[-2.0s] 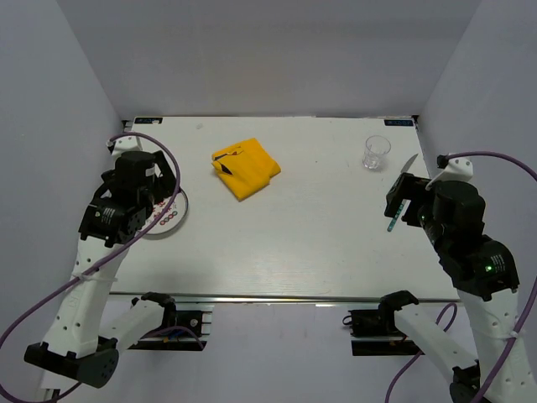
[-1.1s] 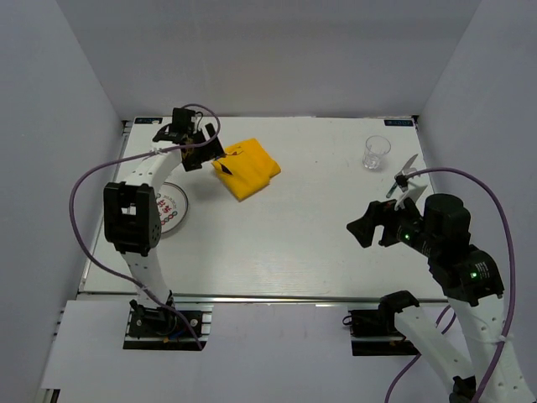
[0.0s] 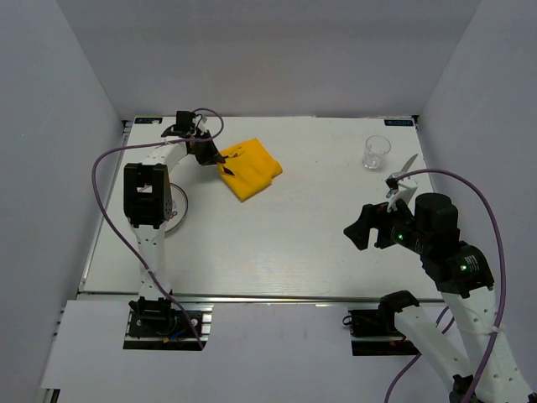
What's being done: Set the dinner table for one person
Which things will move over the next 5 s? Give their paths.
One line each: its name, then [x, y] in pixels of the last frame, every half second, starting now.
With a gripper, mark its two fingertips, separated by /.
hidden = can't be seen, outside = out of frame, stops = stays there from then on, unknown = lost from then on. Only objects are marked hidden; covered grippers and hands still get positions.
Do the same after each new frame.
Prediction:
yellow Pikachu placemat: [249, 169] [252, 168] [261, 175] [264, 191] [264, 191] [264, 191] [264, 191] [264, 191] [258, 191] [246, 198] [246, 198]
robot's left gripper: [225, 162]/[225, 162] [239, 146]/[239, 146] [261, 185]/[268, 186] [264, 189]/[286, 194] [284, 204]/[307, 214] [287, 212]/[308, 224] [297, 210]/[308, 219] [301, 201]/[301, 201] [245, 193]/[245, 193] [213, 235]/[213, 235] [216, 234]/[216, 234]
robot's right gripper: [344, 229]/[368, 222] [342, 231]/[365, 225] [341, 231]/[364, 226] [339, 223]/[364, 223] [379, 207]/[408, 216] [384, 209]/[414, 218] [381, 211]/[411, 219] [379, 212]/[409, 220] [347, 212]/[372, 217] [306, 212]/[317, 213] [293, 225]/[302, 226]

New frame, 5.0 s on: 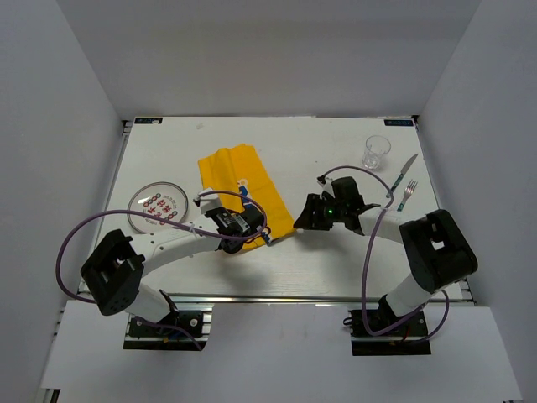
yellow Pikachu placemat: [246, 198] [246, 198] [246, 198] [246, 198] [250, 190] [277, 177] [291, 211] [295, 162] [280, 117] [266, 176] [266, 176]
robot's left gripper: [216, 234]/[216, 234] [217, 233]/[217, 233] [218, 233]/[218, 233] [218, 233]/[218, 233] [250, 192]/[250, 192] [183, 146]/[183, 146] [182, 152]/[182, 152] [224, 96]/[224, 96] [199, 88]/[199, 88] [180, 206]/[204, 190] [218, 173]/[242, 165]
robot's right gripper: [294, 225]/[302, 226] [291, 228]/[296, 229] [293, 224]/[293, 224] [294, 222]/[294, 222] [290, 189]/[290, 189] [385, 142]/[385, 142] [407, 150]/[407, 150] [357, 84]/[357, 84] [358, 109]/[358, 109] [336, 193]/[358, 195] [311, 176]/[334, 179]

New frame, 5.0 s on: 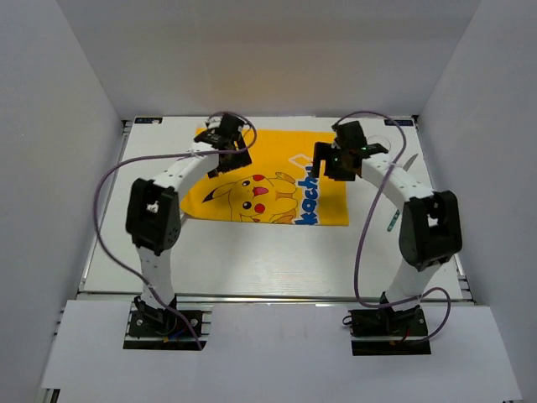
yellow Pikachu placemat: [266, 176] [269, 175] [277, 166] stops
robot's left gripper: [218, 174]/[242, 165] [217, 200]/[240, 194] [230, 185]/[253, 180] [230, 186]/[253, 180] [230, 187]/[253, 181] [230, 188]/[253, 182] [227, 188]/[251, 182] [219, 176]/[243, 169] [150, 201]/[168, 179] [146, 230]/[155, 205] [146, 244]/[150, 219]
robot's right gripper: [311, 176]/[334, 179] [301, 196]/[324, 197] [316, 181]/[338, 184] [316, 178]/[338, 180] [317, 178]/[339, 180] [318, 177]/[340, 179] [318, 178]/[341, 180] [322, 142]/[347, 145] [330, 175]/[352, 171] [321, 200]/[339, 194] [315, 203]/[330, 196]

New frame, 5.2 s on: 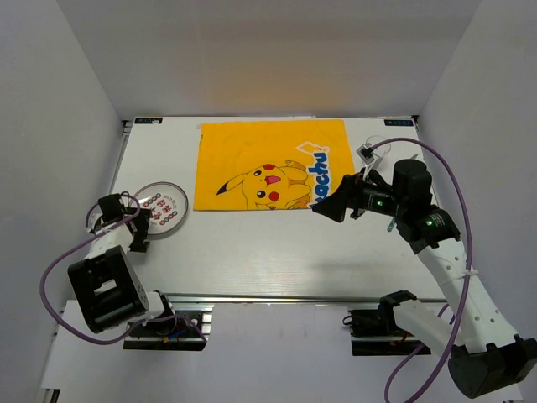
white plate with red lettering: [158, 207] [157, 201] [157, 190] [173, 163] [222, 133] [282, 151] [277, 161] stops
robot's left gripper: [147, 242]/[150, 218] [148, 228]/[148, 217] [149, 213]/[149, 213] [140, 186]/[140, 186] [230, 143]/[230, 143] [259, 158]/[259, 158] [255, 168]/[255, 168] [244, 164]/[258, 151] [195, 168]/[219, 155] [169, 212]/[196, 203] [172, 207]/[199, 199]
robot's right gripper: [313, 206]/[327, 199] [312, 206]/[325, 198] [313, 205]/[327, 198] [315, 204]/[330, 196] [321, 196]/[339, 191] [325, 197]/[345, 193] [325, 198]/[345, 193] [322, 199]/[342, 195] [328, 177]/[352, 182] [377, 124]/[400, 135] [390, 143]/[408, 152]

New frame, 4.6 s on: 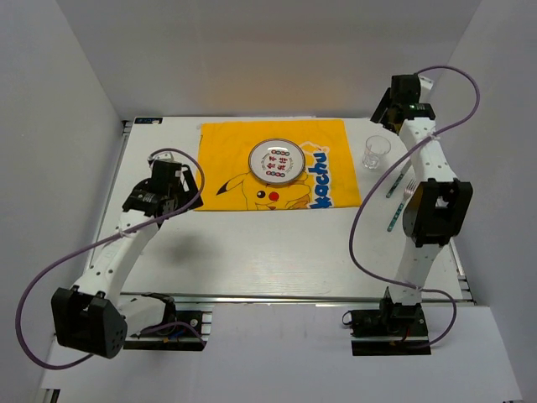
clear drinking glass: [376, 152] [376, 152] [376, 152] [351, 132] [329, 121] [329, 125] stops
robot's right gripper: [382, 122]/[405, 133] [389, 144]/[406, 153] [390, 154]/[390, 154] [368, 137]/[368, 137] [340, 123]/[340, 123] [342, 122]/[342, 122] [334, 117]/[349, 121] [361, 100]/[385, 110] [397, 164]/[421, 179] [395, 197]/[412, 209] [386, 211]/[401, 221]

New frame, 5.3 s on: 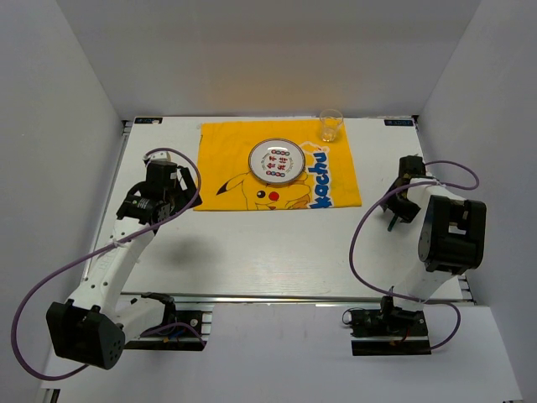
fork with green handle: [402, 206] [399, 203] [374, 178] [234, 158] [227, 164] [226, 170] [221, 171] stops
robot's left gripper: [169, 207]/[196, 197] [169, 207]/[196, 198] [168, 207]/[195, 197] [155, 211]/[181, 197] [154, 210]/[180, 196] [155, 210]/[181, 196] [156, 210]/[182, 196] [156, 209]/[183, 195] [157, 208]/[183, 195] [156, 208]/[182, 194] [148, 212]/[173, 196]
robot's right gripper: [387, 210]/[402, 220] [397, 210]/[397, 210] [378, 188]/[379, 189] [234, 166]/[235, 166] [225, 170]/[226, 170] [225, 177]/[226, 177] [221, 176]/[221, 177] [220, 180]/[221, 180] [217, 178]/[222, 180] [208, 170]/[227, 177] [295, 140]/[318, 150]

